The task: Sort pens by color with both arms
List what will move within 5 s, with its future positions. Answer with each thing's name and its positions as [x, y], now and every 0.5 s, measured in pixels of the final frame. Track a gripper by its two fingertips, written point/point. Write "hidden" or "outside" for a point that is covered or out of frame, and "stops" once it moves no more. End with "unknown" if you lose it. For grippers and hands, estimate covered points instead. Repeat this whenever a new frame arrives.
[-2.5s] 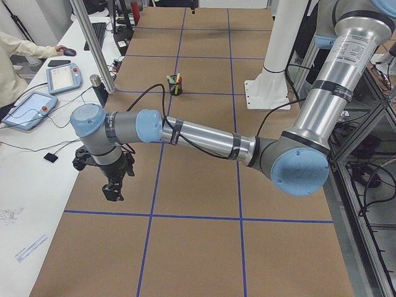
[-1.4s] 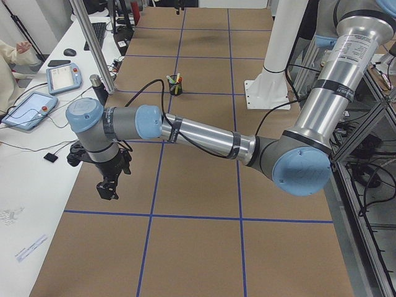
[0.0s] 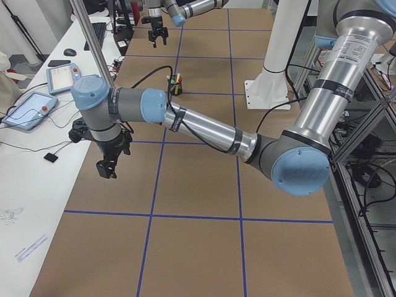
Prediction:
robot's left gripper: [114, 177]/[127, 156] [118, 175]/[131, 154] [121, 175]/[134, 154] [97, 161]/[111, 141] [93, 160]/[106, 140] [96, 157]/[107, 137] [98, 152]/[109, 134] [101, 149]/[111, 130] [104, 148]/[113, 130] [104, 146]/[113, 129] [103, 144]/[113, 127]
robot's right gripper: [156, 48]/[165, 46] [157, 60]/[167, 57] [157, 66]/[170, 63] [161, 76]/[174, 73] [165, 79]/[175, 76] [168, 81]/[175, 79] [169, 82]/[176, 80] [169, 82]/[176, 80] [170, 82]/[176, 80] [172, 83]/[177, 82] [173, 84]/[177, 82]

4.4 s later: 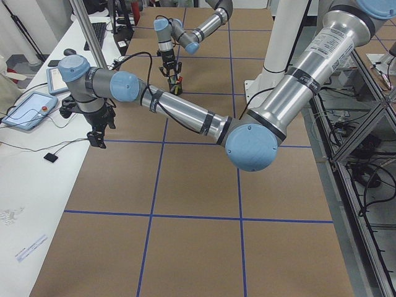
blue marker: [175, 85] [175, 85] [175, 85] [173, 78] [166, 70] [158, 61] [153, 63] [150, 72] [153, 80] [160, 87] [162, 89]
robot's left gripper: [104, 147]/[113, 129] [103, 145]/[113, 127] [103, 144]/[113, 126] [104, 141]/[113, 124] [104, 140]/[114, 123] [104, 139]/[113, 121] [117, 125]/[123, 109] [150, 98]/[151, 84] [170, 82]/[167, 69] [175, 81]/[172, 70] [176, 80]/[173, 70]
robot's right gripper: [171, 83]/[177, 81] [173, 84]/[177, 82] [174, 83]/[176, 83] [172, 77]/[174, 76] [168, 63]/[171, 62] [163, 54]/[165, 54] [149, 55]/[151, 55] [149, 64]/[151, 64] [152, 68]/[154, 68] [151, 66]/[154, 66] [151, 63]/[155, 63]

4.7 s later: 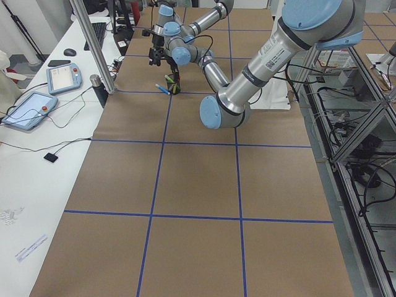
white marker with red cap: [176, 84] [176, 84] [176, 84] [176, 84] [175, 84] [175, 84] [175, 78] [168, 73] [155, 75] [145, 84] [148, 90]
robot's left gripper: [176, 81]/[173, 70] [178, 81]/[175, 70] [180, 82]/[177, 73] [179, 82]/[178, 76] [179, 81]/[178, 77] [178, 80]/[178, 78] [178, 76]/[178, 74] [178, 66]/[178, 64] [160, 73]/[160, 71] [147, 84]/[148, 82] [153, 91]/[153, 89]
robot's right gripper: [151, 66]/[154, 65] [152, 61]/[156, 60] [158, 53]/[166, 51] [166, 46]/[175, 43] [169, 40]/[176, 36] [171, 37]/[175, 30] [179, 24]/[181, 18] [185, 18]/[186, 12] [176, 29]/[180, 23] [174, 40]/[178, 34] [175, 44]/[179, 40]

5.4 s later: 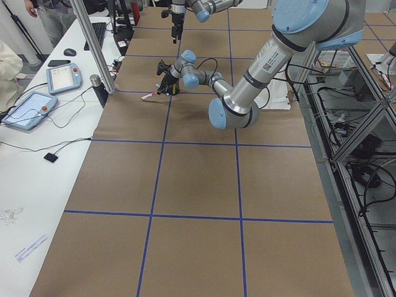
robot's left gripper: [158, 94]/[159, 92] [158, 93]/[160, 84] [150, 87]/[153, 77] [151, 85]/[153, 74] [147, 92]/[151, 80] [134, 112]/[142, 99] [123, 139]/[134, 124] [117, 169]/[130, 151] [112, 163]/[125, 145] [117, 139]/[126, 122] [125, 129]/[132, 113]
robot's right gripper: [175, 44]/[179, 41] [175, 45]/[179, 42] [170, 48]/[172, 47] [168, 64]/[168, 62] [168, 71]/[166, 68] [163, 74]/[162, 71] [162, 75]/[161, 73] [162, 77]/[162, 75] [163, 78]/[163, 76] stops

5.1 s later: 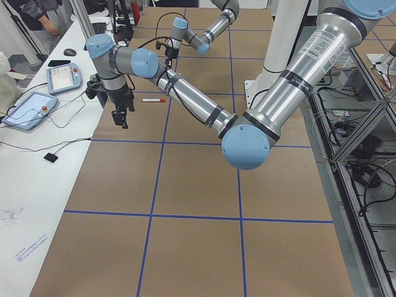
green marker: hidden hidden hidden hidden hidden hidden [152, 83] [154, 87] [155, 89] [154, 91] [155, 92]
robot's right gripper: [164, 78]/[164, 78] [164, 76]/[164, 75] [161, 69]/[160, 69] [149, 58]/[150, 58] [139, 61]/[139, 60] [135, 70]/[136, 70] [140, 77]/[141, 77] [143, 83]/[144, 82] [143, 84]/[143, 83] stops

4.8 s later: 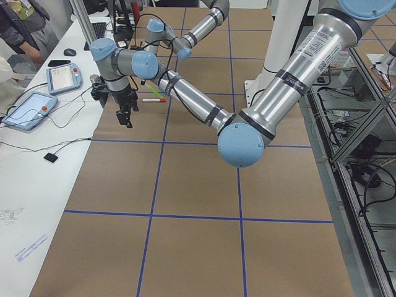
green marker: [154, 92] [156, 93] [157, 94] [156, 98] [154, 103] stops
robot's left gripper: [130, 127]/[137, 112] [130, 127]/[137, 112] [130, 127]/[136, 112] [130, 128]/[136, 112] [130, 128]/[136, 113] [131, 114]/[134, 99] [141, 95]/[140, 82] [149, 81]/[144, 70] [162, 79]/[151, 70] [172, 82]/[160, 76] [177, 78]/[165, 73]
robot's right gripper: [143, 86]/[143, 85] [145, 88]/[145, 87] [147, 90]/[148, 89] [148, 91]/[148, 90] [146, 91]/[147, 89] [145, 91]/[147, 87] [138, 71]/[141, 69] [142, 50]/[147, 48] [156, 45]/[163, 41] [170, 34]/[174, 29] [182, 24]/[183, 19]

